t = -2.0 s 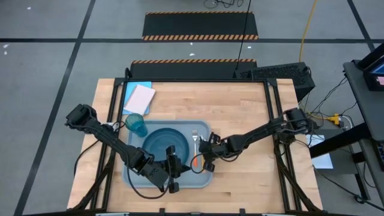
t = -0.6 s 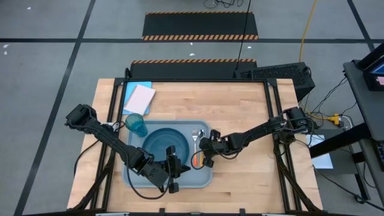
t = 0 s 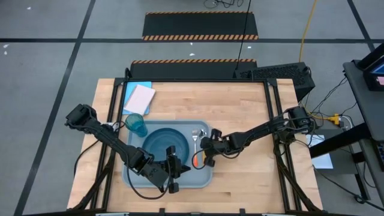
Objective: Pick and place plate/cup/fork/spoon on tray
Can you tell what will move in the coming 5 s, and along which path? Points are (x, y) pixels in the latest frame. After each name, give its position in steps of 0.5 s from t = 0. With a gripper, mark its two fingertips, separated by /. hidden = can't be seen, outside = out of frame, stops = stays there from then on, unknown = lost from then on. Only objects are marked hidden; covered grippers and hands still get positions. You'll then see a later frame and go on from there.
robot's left gripper: (191, 168)/(191, 169) (178, 164)/(179, 165) (170, 175)/(170, 176) (175, 171)/(175, 172) (169, 173)/(168, 174) (158, 167)/(158, 168) (154, 157)/(154, 157) (157, 150)/(157, 151) (160, 144)/(159, 145) (161, 139)/(161, 139) (159, 138)/(158, 139)
robot's right gripper: (203, 147)/(203, 147) (199, 155)/(199, 155) (204, 172)/(204, 172) (205, 165)/(205, 165) (218, 158)/(218, 158) (231, 151)/(231, 151) (232, 148)/(232, 148) (230, 139)/(230, 139) (229, 133)/(229, 133) stops

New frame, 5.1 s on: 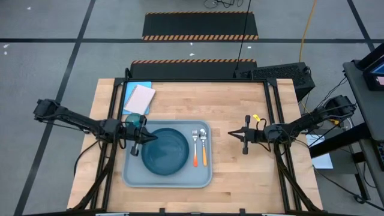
robot's left gripper: (158, 138)/(158, 139) (154, 139)/(154, 140) (152, 140)/(151, 141) (150, 140)/(150, 140) (148, 138)/(148, 139) (148, 137)/(148, 138) (148, 139)/(148, 140) (146, 142)/(146, 143) (148, 134)/(148, 134) stops

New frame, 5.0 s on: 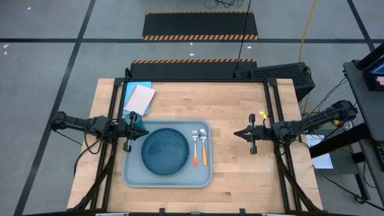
robot's right gripper: (234, 134)/(234, 134) (237, 137)/(237, 137) (241, 135)/(241, 135) (242, 134)/(242, 134) (240, 126)/(240, 126) stops

